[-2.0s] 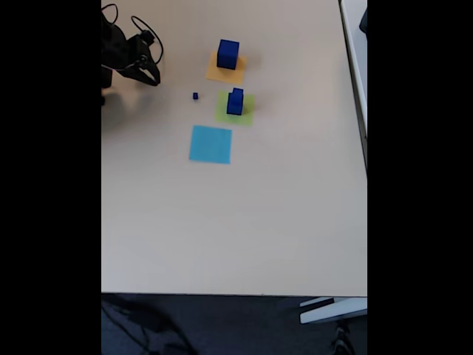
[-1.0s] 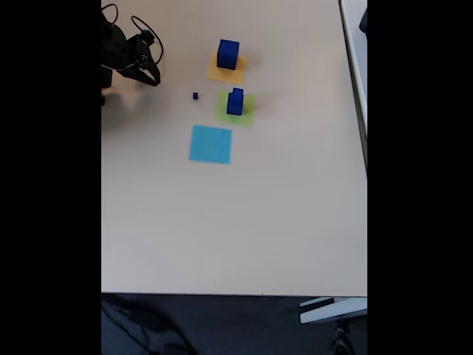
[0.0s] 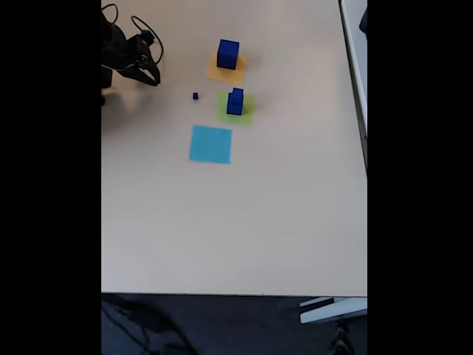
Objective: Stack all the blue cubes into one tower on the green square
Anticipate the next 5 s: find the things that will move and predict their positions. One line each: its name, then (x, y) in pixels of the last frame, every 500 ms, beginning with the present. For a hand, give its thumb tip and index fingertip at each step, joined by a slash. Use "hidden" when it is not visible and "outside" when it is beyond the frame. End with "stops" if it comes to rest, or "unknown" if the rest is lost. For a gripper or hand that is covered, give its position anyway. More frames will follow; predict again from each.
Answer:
tiny blue cube: (195, 96) (195, 96) (195, 96) hidden (274, 34) stops
human hand: outside (214, 71)/(202, 86) (201, 89)/(200, 99) (251, 20)/(249, 27) (284, 6)/(277, 8) outside outside outside outside outside outside

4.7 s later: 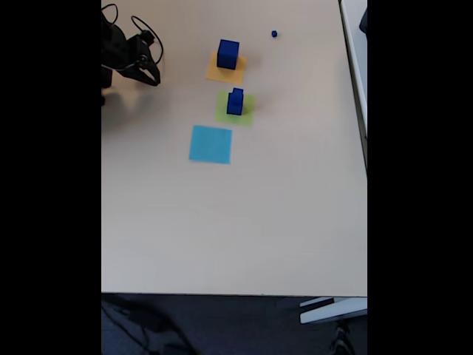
human hand: outside outside outside outside outside outside outside outside outside (288, 71)/(277, 76) (289, 146)/(288, 156)

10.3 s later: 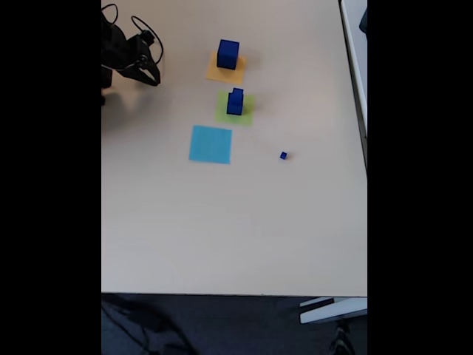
tiny blue cube: (284, 155) (284, 155) hidden hidden hidden hidden hidden (236, 90) stops
human hand: outside (310, 90)/(304, 112) (286, 150)/(283, 160) (238, 79)/(239, 90) (235, 85)/(235, 95) (235, 86)/(235, 97) outside outside outside outside outside

